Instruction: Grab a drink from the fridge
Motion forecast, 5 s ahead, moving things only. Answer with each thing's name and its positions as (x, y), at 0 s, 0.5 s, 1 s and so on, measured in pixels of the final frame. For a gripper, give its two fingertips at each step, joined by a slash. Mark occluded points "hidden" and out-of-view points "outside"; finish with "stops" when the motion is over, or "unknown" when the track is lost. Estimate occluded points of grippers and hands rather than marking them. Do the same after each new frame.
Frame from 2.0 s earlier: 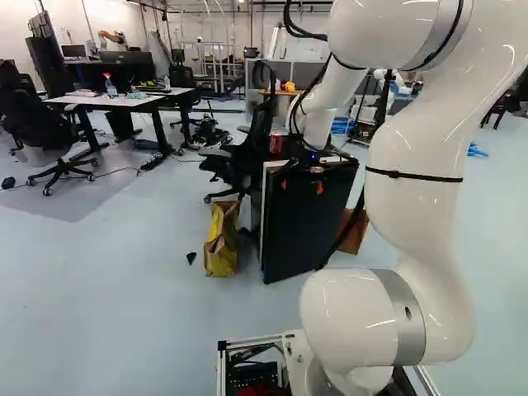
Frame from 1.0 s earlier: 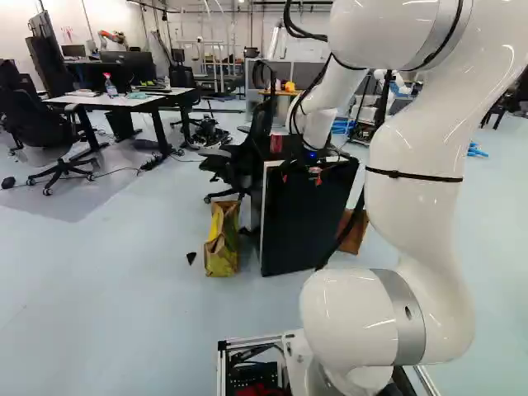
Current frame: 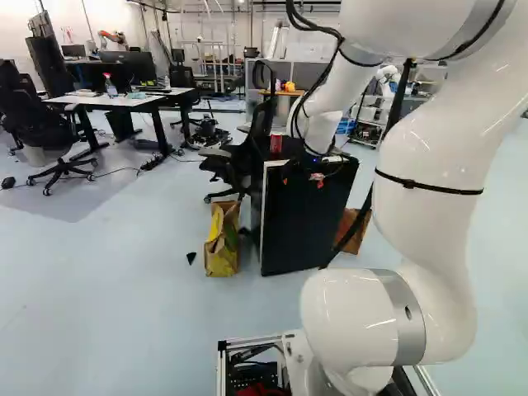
robot's right gripper: (285, 183)/(317, 187) (286, 176)/(317, 179) (283, 163)/(315, 165) (284, 148)/(315, 151) (282, 139)/(313, 141) (273, 139)/(303, 139) (265, 142)/(294, 139) (263, 146)/(290, 143) (261, 147)/(288, 144) (261, 144)/(287, 141) (265, 144)/(290, 143)

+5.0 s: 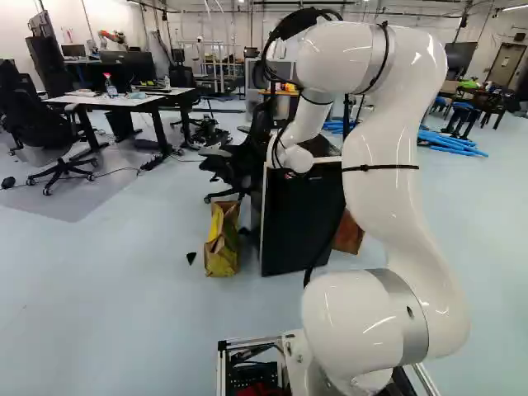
red soda can: hidden hidden hidden hidden hidden hidden hidden hidden hidden (287, 150) (290, 163)
robot's right gripper: (265, 144)/(290, 143) (265, 143)/(291, 144) (266, 143)/(289, 144) (272, 143)/(282, 143) (272, 137)/(282, 138) (273, 133)/(283, 133) (273, 133)/(283, 134) (274, 136)/(284, 136) (275, 141)/(287, 141) (278, 153)/(290, 153) (280, 165)/(293, 165)

